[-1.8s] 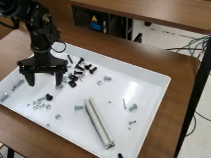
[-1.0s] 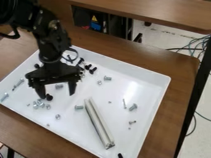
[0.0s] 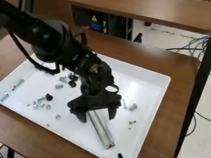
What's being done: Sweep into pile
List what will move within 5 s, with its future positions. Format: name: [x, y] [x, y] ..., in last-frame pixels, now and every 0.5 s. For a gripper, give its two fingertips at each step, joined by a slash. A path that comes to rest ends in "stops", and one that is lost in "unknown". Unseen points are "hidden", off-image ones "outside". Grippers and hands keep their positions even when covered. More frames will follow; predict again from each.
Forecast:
aluminium extrusion bar: [99, 123] [99, 123] [100, 123] [105, 115] [131, 107] [139, 109] [111, 101] [83, 92] [55, 84] [39, 82] [57, 85]
short silver bolt: hidden hidden hidden hidden [79, 108] [79, 108] hidden hidden hidden hidden [12, 101]
short silver bolt: hidden hidden hidden hidden [107, 79] [107, 78] [107, 77] [106, 76] [105, 75] [104, 76] [102, 79]
black flanged screw: [49, 97] [49, 97] [49, 97] [49, 97] [49, 97] [49, 97] [46, 95] [44, 94] [42, 92] [19, 92] [12, 95]
black T-slot nut: [72, 84] [72, 84] [72, 84] [72, 84] [72, 84] [72, 84] hidden hidden hidden hidden [18, 87]
short black bolt: hidden hidden hidden hidden [93, 70] [93, 70] [91, 70] [89, 70] [87, 71] [87, 76] [88, 78]
robot gripper: [84, 123]/[111, 120] [84, 129]/[109, 127] [91, 129]/[108, 129] [97, 120]/[111, 122] [123, 109]/[136, 115] [130, 110]/[143, 118] [102, 102]/[115, 109] [74, 94]/[86, 100] [46, 85]/[58, 91] [29, 83]/[42, 89] [47, 86]/[60, 92]

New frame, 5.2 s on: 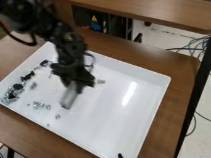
aluminium extrusion bar: [75, 87] [115, 99] [120, 92] [103, 82] [74, 70] [54, 71] [38, 81] [31, 88] [39, 67] [75, 87] [115, 128]
short silver bolt: [101, 81] hidden [105, 87] hidden [50, 71] [44, 78] [33, 91] [22, 103] [25, 102] stops
short silver bolt: [33, 85] [36, 90] [33, 96] [32, 98] [32, 98] [32, 98] [32, 98] [28, 104] stops
black flanged screw: [12, 95] [12, 95] [12, 95] [12, 95] [12, 95] [12, 96] [11, 98] [14, 106] stops
black T-slot nut: [18, 87] [18, 87] [18, 87] [18, 87] [18, 87] hidden hidden hidden [8, 94] stops
short black bolt: hidden [90, 80] [88, 79] hidden hidden hidden hidden hidden [25, 95] stops
black round-head screw: [91, 66] [91, 66] [91, 66] hidden hidden hidden [49, 66] [53, 64] [53, 64] [49, 66] [43, 66]
thin black screw: hidden [70, 59] [70, 59] [70, 59] hidden hidden [53, 55] [55, 57] [55, 57] hidden [55, 57]
robot gripper: [67, 87]/[79, 93] [107, 99]/[119, 108] [112, 93]/[124, 99] [95, 84]/[108, 88] [67, 75]/[80, 75] [49, 78]/[61, 74] [37, 89]/[47, 81] [29, 96]/[40, 89] [36, 73]/[48, 68] [71, 93]/[84, 91] [107, 131]/[121, 135]

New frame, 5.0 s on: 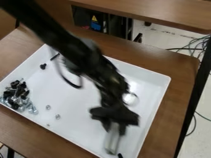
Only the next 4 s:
aluminium extrusion bar: [115, 128] [117, 127] [83, 118] [48, 101] [27, 91] [24, 87] [40, 82] [51, 84] [63, 86]
large black socket bolt: [121, 157] [126, 157] [126, 157] [126, 157] [126, 157] [125, 157] [123, 155] [122, 151] [121, 148]
short silver bolt: [25, 102] [25, 102] [25, 102] [22, 100] [14, 96] hidden [16, 96] stops
short silver bolt: [29, 105] [29, 105] [29, 105] [25, 103] [15, 99] hidden [18, 101] stops
black flanged screw: [15, 106] [15, 106] [15, 106] [13, 105] [8, 102] hidden [8, 101] stops
silver hex nut: [58, 117] [58, 117] [58, 117] hidden hidden [25, 102] stops
silver hex nut: [48, 107] [48, 107] [48, 107] hidden hidden hidden hidden hidden [26, 94]
robot gripper: [107, 131]/[121, 135] [108, 130]/[122, 135] [73, 118]/[86, 124] [38, 102]/[50, 107] [18, 93]/[31, 98] [15, 89]/[30, 93] [29, 85]/[46, 87] [38, 85]/[59, 87] [46, 85]/[71, 86]

